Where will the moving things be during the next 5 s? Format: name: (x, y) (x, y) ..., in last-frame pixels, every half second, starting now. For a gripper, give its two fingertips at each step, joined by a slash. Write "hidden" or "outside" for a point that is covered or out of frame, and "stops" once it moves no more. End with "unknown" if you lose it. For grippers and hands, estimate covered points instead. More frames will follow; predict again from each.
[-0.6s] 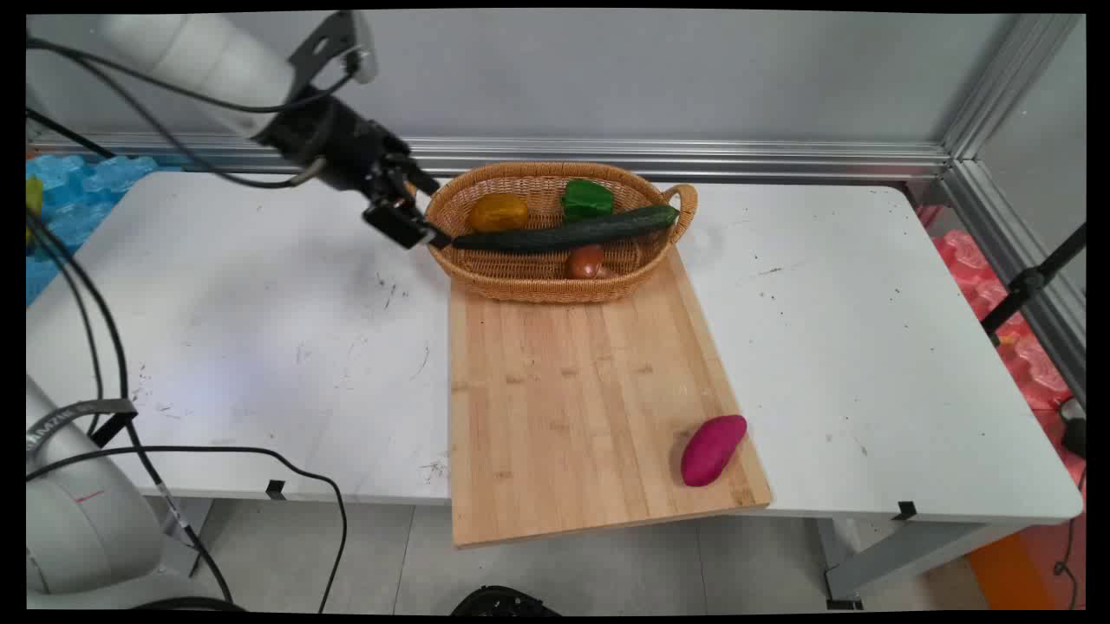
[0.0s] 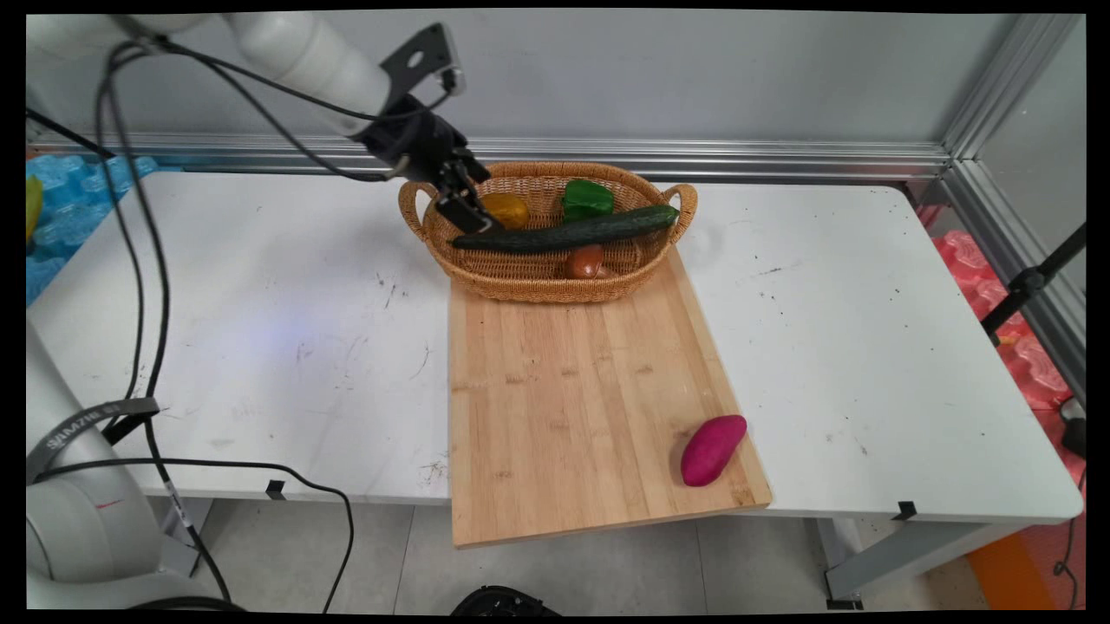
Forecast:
dark green cucumber: (572, 232) (572, 232) (572, 232) (573, 233) (575, 232) (583, 218) (589, 192) (590, 184) (586, 189) (587, 226) (581, 283)
black robot gripper: (484, 227)/(489, 179) (503, 236)/(508, 193) (522, 244)/(528, 207) (538, 251)/(543, 220) (541, 247)/(546, 225) (553, 229)/(558, 206) (569, 198)/(577, 176) (574, 188)/(586, 165) (574, 197)/(585, 173) (578, 235)/(588, 211) (574, 293)/(583, 269)

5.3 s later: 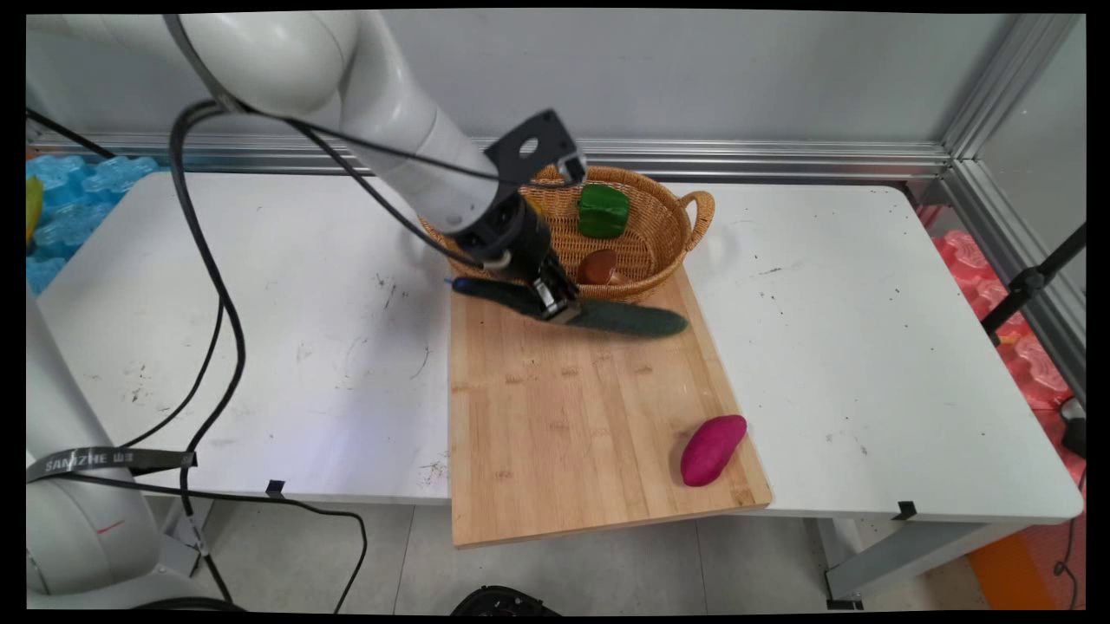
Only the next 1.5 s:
dark green cucumber: (574, 310) (568, 320) (562, 330) (558, 336)
black robot gripper: (565, 322)/(574, 298) (553, 340)/(557, 308) (541, 358)/(539, 318) (532, 369)/(527, 324)

